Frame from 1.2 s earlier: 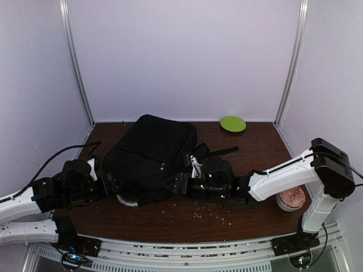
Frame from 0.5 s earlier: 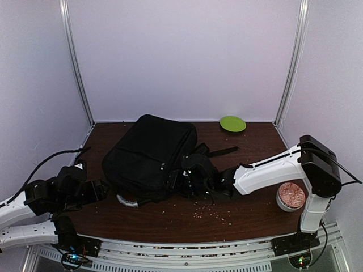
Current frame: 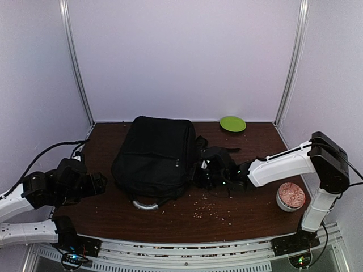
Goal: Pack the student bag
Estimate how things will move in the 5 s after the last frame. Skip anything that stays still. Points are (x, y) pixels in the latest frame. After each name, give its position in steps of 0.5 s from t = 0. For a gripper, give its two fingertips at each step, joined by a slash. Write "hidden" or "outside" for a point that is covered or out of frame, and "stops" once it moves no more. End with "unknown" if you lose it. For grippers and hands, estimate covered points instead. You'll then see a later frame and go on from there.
black backpack: (155, 159) (161, 160) (166, 160) (163, 160) (161, 161) (161, 163) stops
left gripper: (106, 185)/(107, 179) (121, 180)/(121, 174) (135, 175)/(135, 169) (130, 167)/(131, 161) (125, 164)/(127, 159) (131, 174)/(132, 167) (139, 180)/(139, 174) (142, 175)/(141, 169) (113, 148)/(115, 142) (107, 143)/(109, 137) (112, 147)/(115, 142)
right gripper: (188, 177)/(190, 171) (195, 176)/(196, 170) (201, 175)/(202, 169) (197, 173)/(197, 166) (194, 164)/(196, 157) (195, 176)/(197, 170) (193, 186)/(195, 180) (195, 179)/(197, 174) (236, 162)/(236, 154) (264, 152)/(264, 143) (270, 152)/(270, 142)

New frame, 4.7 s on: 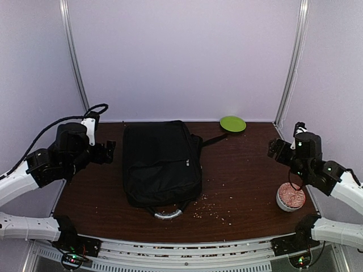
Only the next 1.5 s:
left gripper: (113, 150)/(115, 143) (112, 146)/(115, 141) (101, 131)/(103, 126) (107, 139)/(110, 133)
right gripper: (268, 151)/(269, 142) (271, 152)/(271, 142) (277, 121)/(279, 109) (270, 145)/(270, 133)

